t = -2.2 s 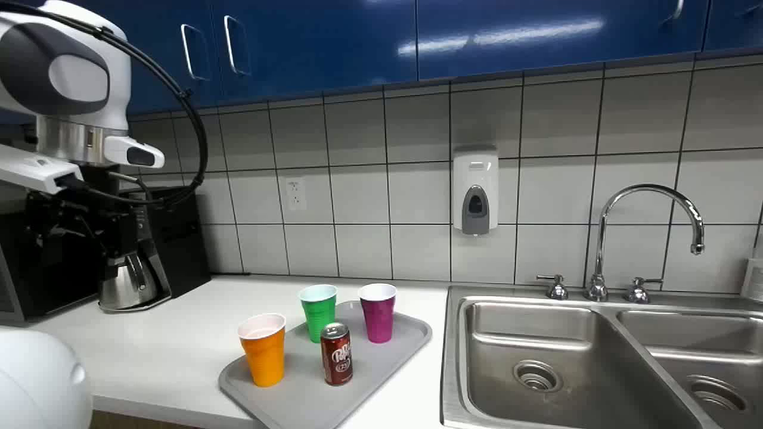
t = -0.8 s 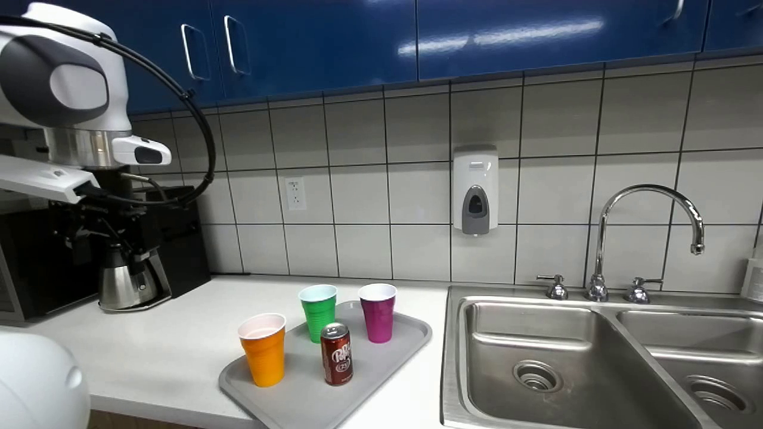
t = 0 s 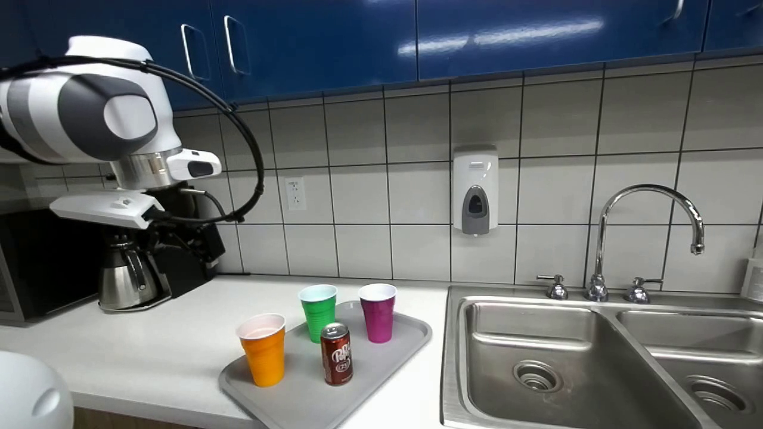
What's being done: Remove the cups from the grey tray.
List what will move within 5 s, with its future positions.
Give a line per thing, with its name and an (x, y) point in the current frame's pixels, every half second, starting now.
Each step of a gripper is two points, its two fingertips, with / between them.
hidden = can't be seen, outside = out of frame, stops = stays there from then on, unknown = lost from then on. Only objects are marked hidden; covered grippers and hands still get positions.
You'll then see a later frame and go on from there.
orange plastic cup: (263, 349) (263, 349) (263, 349) (263, 349) (263, 349) (263, 348) (261, 337) (252, 316) (228, 299) (210, 302) (203, 316)
gripper: (211, 276)/(167, 271) (241, 289)/(200, 284) (255, 310)/(216, 304) (262, 325)/(225, 320) (263, 330)/(230, 326) (254, 335)/(241, 333) (250, 329)/(248, 329) (242, 301)/(240, 301) (216, 285)/(214, 284) (192, 291)/(190, 291) (188, 306)/(186, 307)

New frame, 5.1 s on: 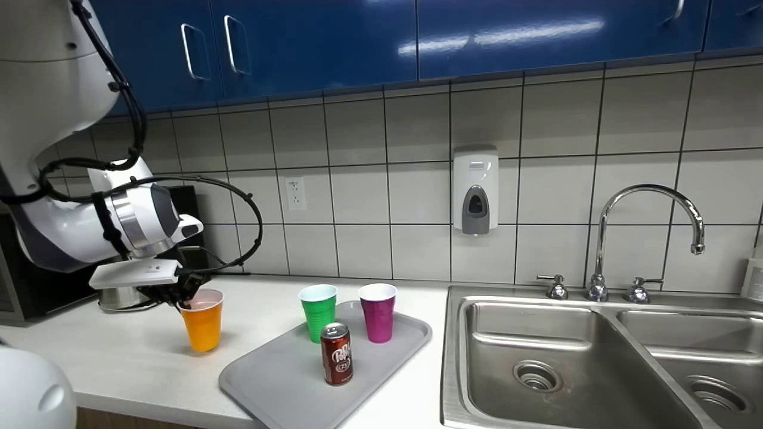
gripper: (187, 310)/(184, 310) (182, 319)/(176, 320) (192, 315)/(162, 319) (197, 306)/(156, 311) (201, 292)/(161, 297) (213, 278)/(174, 282) (236, 277)/(198, 282) (277, 280)/(241, 283) (307, 280)/(274, 283) (318, 288)/(288, 290) (321, 294)/(292, 296)

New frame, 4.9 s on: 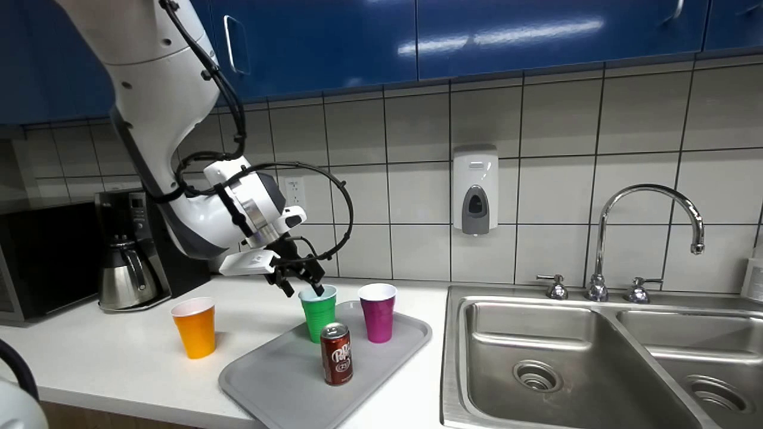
green plastic cup: (320, 312) (320, 312) (320, 312) (320, 303) (320, 291) (306, 282) (288, 280) (272, 284) (264, 296) (262, 303) (262, 303)
gripper: (320, 293)/(292, 295) (320, 298)/(293, 301) (317, 301)/(307, 302) (321, 293)/(320, 293) (317, 281)/(316, 281) (300, 269)/(299, 269) (280, 269)/(279, 269) (265, 270)/(264, 270) (255, 287)/(254, 287) (258, 294)/(248, 296) (268, 286)/(244, 290)

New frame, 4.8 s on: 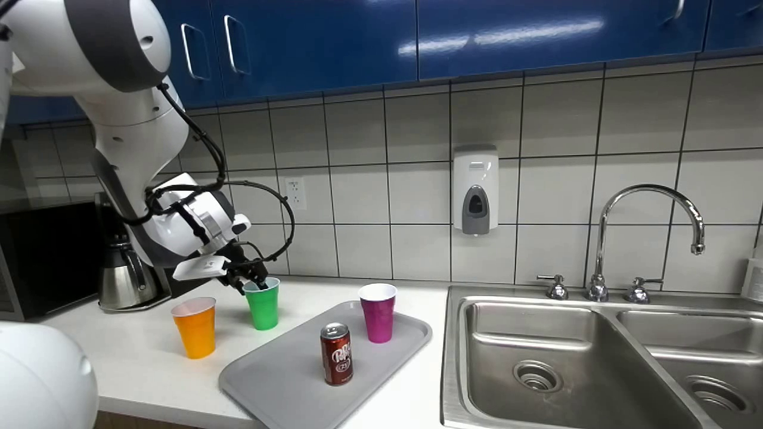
gripper: (265, 290)/(246, 293) (271, 279)/(245, 284) (277, 262)/(251, 266) (296, 254)/(269, 258) (324, 259)/(297, 262) (354, 268)/(327, 271) (371, 277)/(344, 277) (374, 290)/(348, 288) (374, 284)/(350, 282) (376, 294)/(353, 291) (374, 300)/(361, 298)

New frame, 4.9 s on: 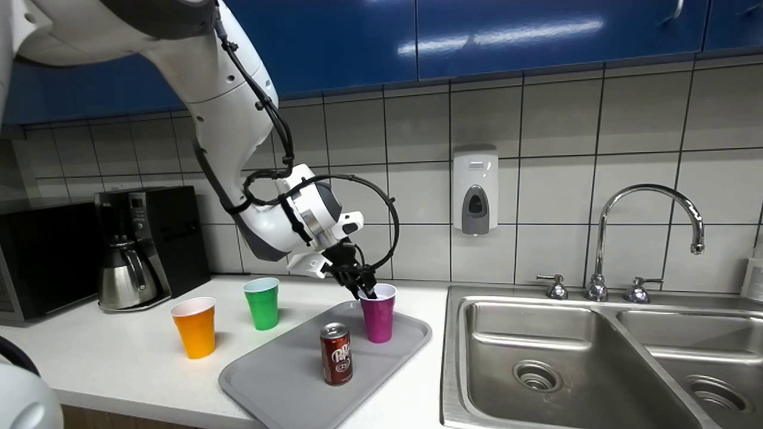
purple plastic cup: (378, 312) (381, 311) (381, 301) (374, 289) (358, 276) (338, 276) (324, 276) (324, 280) stops
gripper: (374, 300)/(359, 298) (374, 299)/(372, 299) (375, 289)/(374, 289) (369, 277)/(368, 277) (350, 265)/(349, 265) (326, 264)/(325, 264) (315, 269)/(315, 269) (314, 273)/(314, 273) (320, 271)/(311, 270) (325, 267)/(307, 265) (324, 259)/(305, 257)

